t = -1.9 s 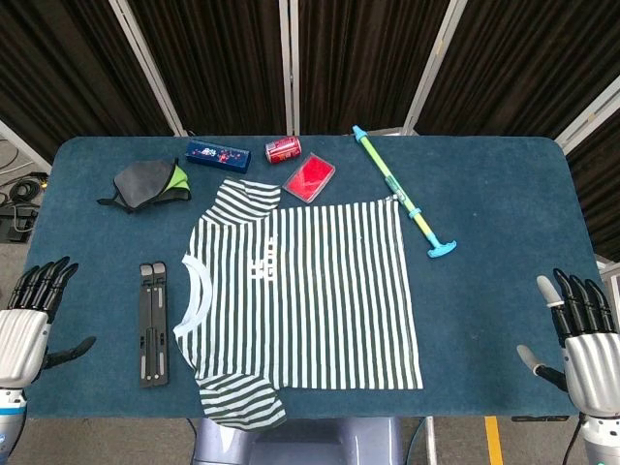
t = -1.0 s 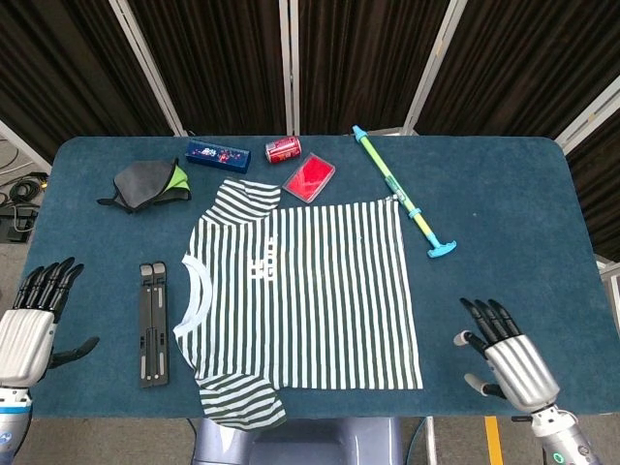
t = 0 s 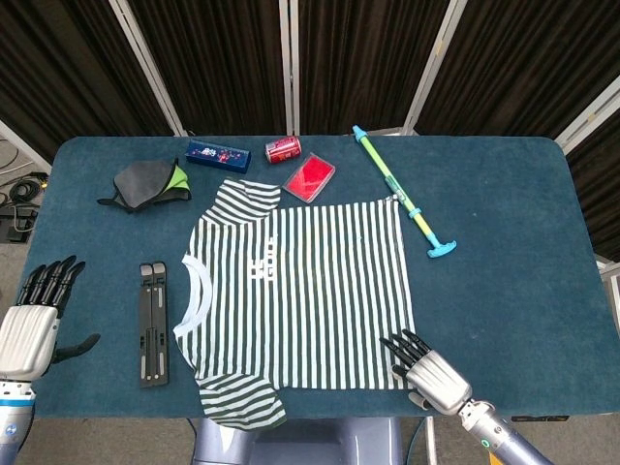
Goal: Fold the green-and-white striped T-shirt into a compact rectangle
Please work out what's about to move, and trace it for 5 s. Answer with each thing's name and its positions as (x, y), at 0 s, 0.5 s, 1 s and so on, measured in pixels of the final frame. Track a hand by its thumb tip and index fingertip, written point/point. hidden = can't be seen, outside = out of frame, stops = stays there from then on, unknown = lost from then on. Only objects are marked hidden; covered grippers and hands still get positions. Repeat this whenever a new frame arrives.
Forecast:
left robot hand: (99, 336)/(84, 263) (98, 335)/(83, 262) (99, 335)/(84, 262) (100, 335)/(85, 263) (125, 349)/(124, 283) (175, 382)/(189, 345) (197, 398)/(217, 379) (201, 399)/(219, 387) (201, 393)/(219, 383) (199, 389)/(214, 378) (204, 391)/(221, 381)
right robot hand: (411, 395)/(396, 375) (411, 393)/(397, 373) (411, 382)/(399, 367) (408, 376)/(400, 369) stops

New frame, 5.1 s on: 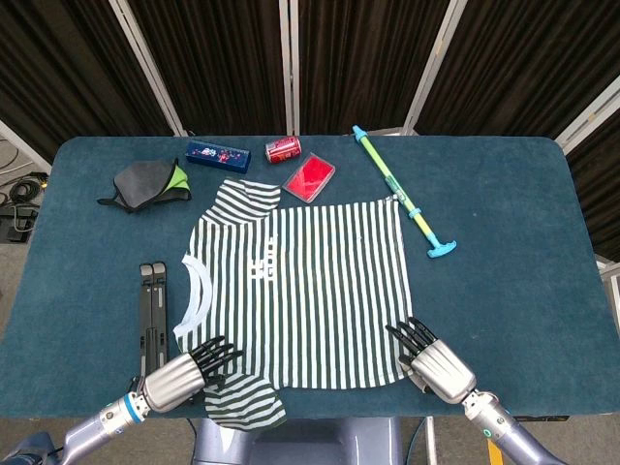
green-and-white striped T-shirt: (293, 301) (293, 301) (293, 301) (288, 309) (286, 325) (286, 337) (285, 345) (285, 348) (285, 350) (286, 347) (284, 327)
left robot hand: (205, 391)/(223, 382) (207, 391)/(219, 386) (201, 402)/(213, 393) (191, 422)/(201, 416) (182, 441)/(191, 435) (175, 454)/(185, 450) (170, 461)/(179, 455) (169, 463)/(178, 461) (170, 463)/(179, 463) (170, 441)/(181, 433) (175, 390)/(187, 377)
right robot hand: (408, 373)/(402, 366) (406, 373)/(400, 367) (396, 380)/(390, 373) (390, 403)/(384, 396) (389, 430)/(383, 424) (391, 449)/(385, 443) (395, 458)/(388, 451) (394, 462)/(387, 456) (394, 463)/(387, 459) (398, 441)/(391, 435) (403, 392)/(394, 381)

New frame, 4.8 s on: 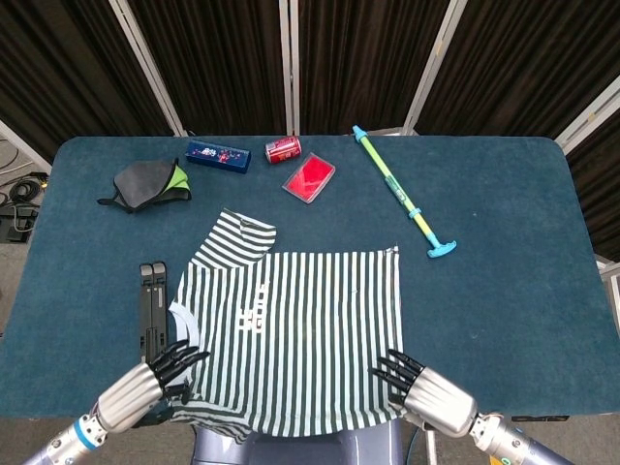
green-and-white striped T-shirt: (285, 335) (283, 314) (283, 308) (283, 303) (284, 297) (284, 295) (284, 293) stops
left robot hand: (173, 412)/(185, 401) (178, 357)/(190, 341) (185, 332)/(196, 317) (191, 309)/(201, 293) (191, 291)/(201, 275) (191, 279)/(201, 264) (193, 271)/(202, 257) (196, 266)/(205, 252) (196, 264)/(205, 250) (194, 262)/(204, 248) (191, 259)/(201, 245)
right robot hand: (402, 414)/(393, 405) (405, 359)/(396, 346) (399, 329)/(391, 316) (395, 301)/(387, 288) (395, 285)/(388, 273) (392, 276)/(386, 264) (391, 269)/(385, 257) (392, 263)/(386, 251) (392, 260)/(383, 236) (393, 257)/(378, 216) (401, 260)/(387, 213)

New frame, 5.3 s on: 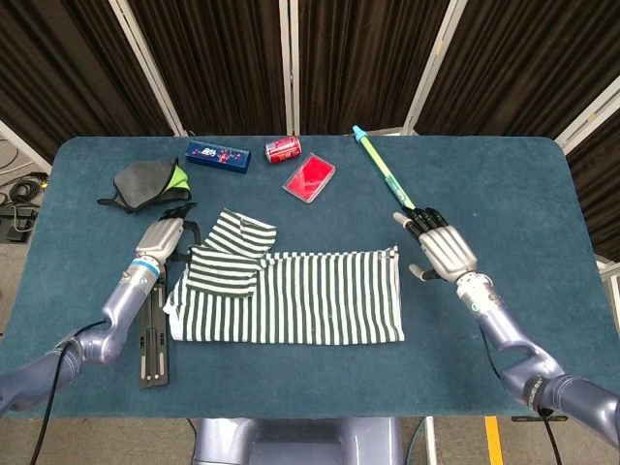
left robot hand: (189, 258)/(199, 242) (194, 262)/(199, 201) (190, 249)/(190, 186) (201, 239)/(204, 175) (224, 229)/(231, 181) (231, 229)/(240, 202) (236, 235)/(243, 214) (239, 236)/(243, 220) (239, 234)/(241, 224) (239, 236)/(240, 226) (234, 239)/(238, 227)
right robot hand: (412, 267)/(396, 216) (421, 282)/(404, 230) (444, 302)/(436, 240) (470, 314)/(474, 245) (481, 309)/(492, 240) (484, 306)/(495, 239) (485, 305)/(495, 238) (485, 304)/(494, 239) (484, 304)/(493, 239) (484, 304)/(492, 240) (481, 307)/(488, 243)

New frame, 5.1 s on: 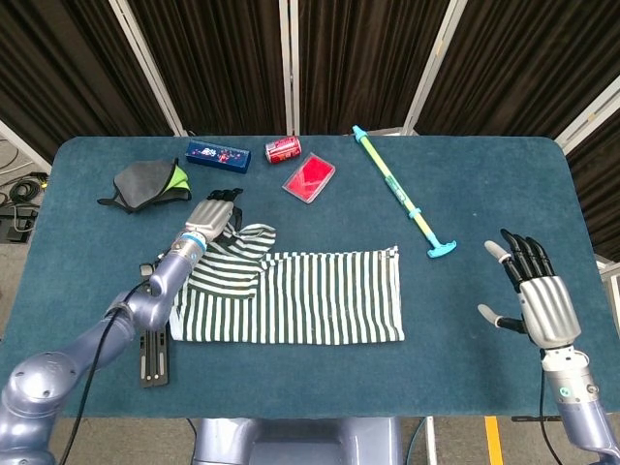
left robot hand: (233, 239)/(237, 228) (225, 254)/(230, 243) (217, 268)/(223, 257) (212, 280)/(227, 253) (201, 284)/(224, 228) (170, 279)/(178, 212) (121, 299)/(111, 227) (108, 302)/(95, 230) (109, 301)/(97, 230) (111, 300)/(100, 230) (114, 300)/(102, 230)
right robot hand: (480, 307)/(487, 244) (478, 309)/(484, 247) (476, 310)/(482, 248) (476, 311)/(482, 249) (476, 313)/(480, 251) (473, 316)/(472, 252) (461, 307)/(438, 253) (423, 301)/(391, 262) (412, 300)/(376, 267) (409, 301)/(371, 270) (403, 300)/(366, 266)

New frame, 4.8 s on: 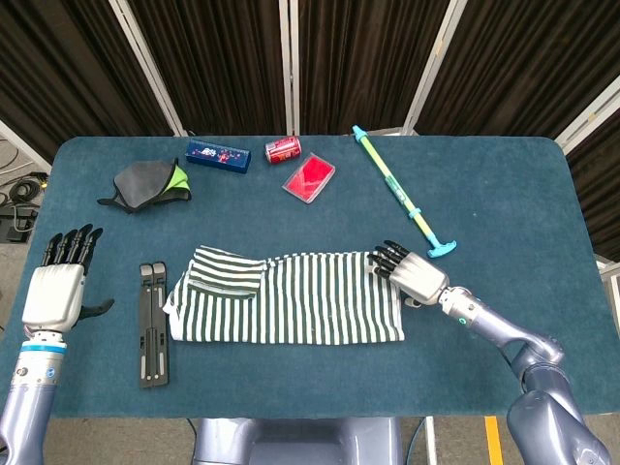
green-and-white striped T-shirt: (285, 297) (285, 297) (284, 297) (284, 297) (284, 297) (294, 297) (312, 298) (335, 299) (349, 299) (344, 299) (331, 299)
left robot hand: (113, 300)/(102, 230) (114, 300)/(103, 230) (115, 301)/(105, 230) (117, 301)/(108, 231) (117, 302)/(108, 231) (118, 302)/(108, 231) (120, 303)/(111, 231) stops
right robot hand: (407, 301)/(369, 269) (398, 298)/(360, 262) (388, 297)/(350, 263) (386, 295)/(362, 276) (384, 292)/(369, 281) (395, 291)/(381, 281) (412, 290)/(399, 281) (435, 293)/(423, 283) (442, 293)/(429, 282) (418, 288)/(406, 278) (383, 290)/(371, 280)

